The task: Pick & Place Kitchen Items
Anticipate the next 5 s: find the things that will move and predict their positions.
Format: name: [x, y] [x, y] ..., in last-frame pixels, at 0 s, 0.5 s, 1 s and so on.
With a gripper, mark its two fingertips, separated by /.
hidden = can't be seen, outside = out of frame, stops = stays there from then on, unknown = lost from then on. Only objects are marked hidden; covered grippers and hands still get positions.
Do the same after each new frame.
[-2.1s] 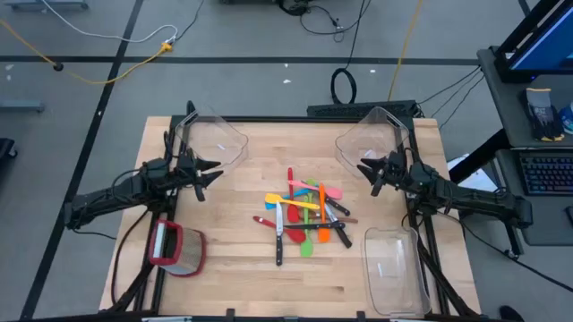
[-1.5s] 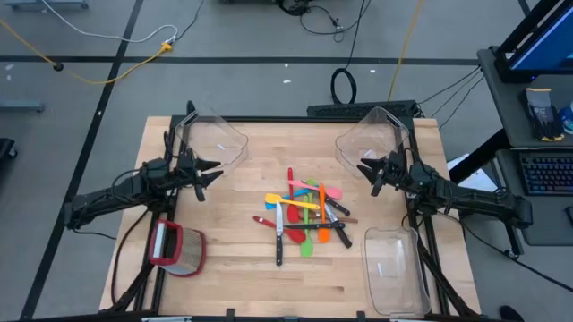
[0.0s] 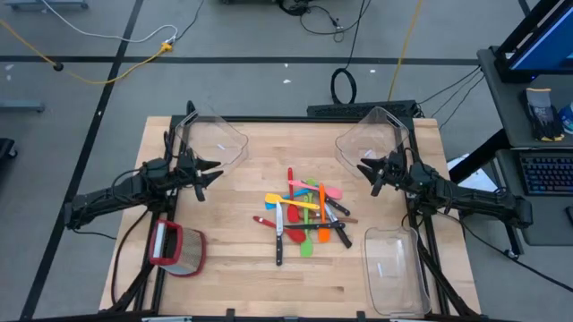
robot's left gripper: [221, 164]/[224, 172] [221, 164]/[223, 172] [221, 164]/[224, 172] [220, 161]/[223, 168] [215, 149]/[217, 155] [224, 150]/[227, 158] [256, 168]/[260, 176] [268, 199]/[274, 204] [267, 219]/[274, 222] [274, 224]/[281, 226] [276, 231]/[282, 233]

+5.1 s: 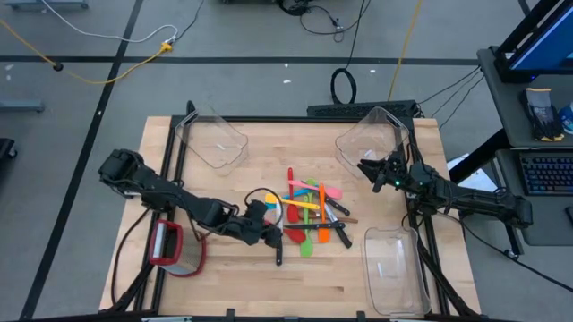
black-handled steel knife: [279, 234] [279, 234] [279, 234] [279, 234] [279, 234] [279, 234] [279, 234] [277, 234] [276, 234] [278, 229] [286, 222]
robot's left gripper: [278, 234]/[284, 236] [278, 243]/[286, 245] [275, 240]/[284, 241] [276, 235]/[284, 237] [276, 236]/[284, 236] [273, 235]/[286, 237] [272, 242]/[287, 244] [270, 241]/[283, 244] [272, 239]/[276, 240] [269, 240]/[273, 240] [285, 229]/[288, 231]

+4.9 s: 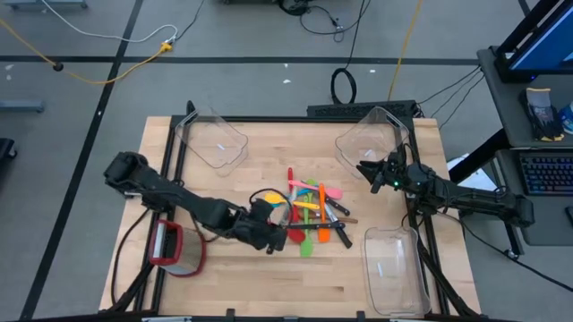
black-handled steel knife: [282, 221] [312, 228] [313, 230] [286, 204] [253, 152] [225, 124] [213, 123] [212, 128] [215, 133] [216, 136] [216, 138]
robot's left gripper: [281, 229]/[285, 231] [310, 238]/[310, 242] [312, 236]/[313, 240] [287, 206]/[291, 207] [249, 154]/[253, 153] [223, 129]/[227, 127] [210, 138]/[213, 135] [212, 141]/[215, 139] [217, 145]/[220, 143] [217, 146]/[220, 143] [218, 151]/[221, 148]

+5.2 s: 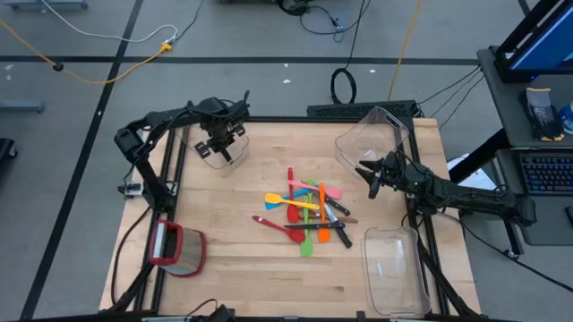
black-handled steel knife: [216, 140] [217, 141] [220, 145] stops
robot's left gripper: [218, 153]/[221, 151] [220, 154]/[223, 152] [217, 153]/[224, 150] [214, 147]/[224, 141] [231, 140]/[242, 134] [262, 156]/[273, 154] [270, 159]/[280, 165] [278, 172]/[286, 179] [272, 191]/[279, 200] [272, 193]/[278, 203] [261, 188]/[266, 198]
robot's right gripper: [355, 170]/[359, 164] [355, 170]/[359, 164] [355, 170]/[359, 164] [355, 170]/[359, 164] [355, 170]/[359, 164] [355, 170]/[359, 164] [355, 170]/[359, 164] [355, 170]/[359, 164] [354, 172]/[356, 166] [355, 173]/[355, 166] [337, 183]/[337, 174]

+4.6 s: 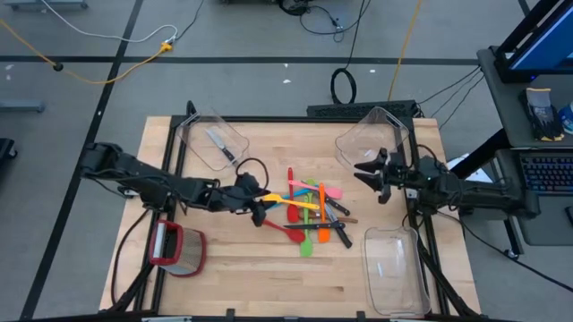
robot's left gripper: [271, 193]/[276, 202] [259, 187]/[262, 197] [247, 193]/[249, 205] [244, 199]/[245, 211] [239, 201]/[240, 214] [229, 193]/[229, 207] [226, 189]/[226, 203] stops
robot's right gripper: [353, 174]/[353, 167] [332, 186]/[331, 176] [307, 200]/[306, 190] [300, 205]/[300, 195] [301, 206]/[301, 197] [297, 205]/[297, 197] [296, 208]/[296, 197] [296, 206]/[297, 193] [298, 208]/[299, 194] stops

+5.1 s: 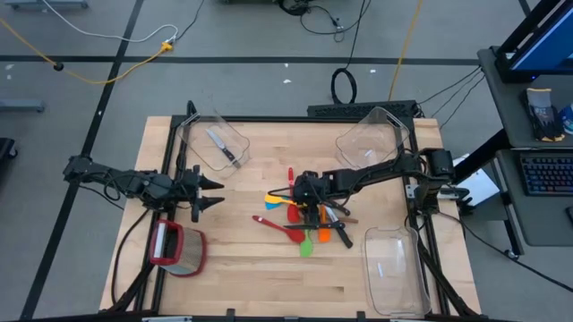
yellow silicone spatula: [290, 201] [289, 201] [287, 197] [283, 193] [279, 190] [276, 196] [276, 200] [276, 205] [277, 206] [278, 194] [293, 153]
robot's right gripper: [299, 207]/[299, 197] [299, 204]/[299, 197] [299, 202]/[299, 199] [293, 199]/[293, 197] [294, 187]/[294, 184] [294, 196]/[293, 194] [307, 202]/[304, 200] [306, 202]/[303, 200] [292, 207]/[291, 205] [295, 186]/[295, 183] [313, 151]/[313, 149]

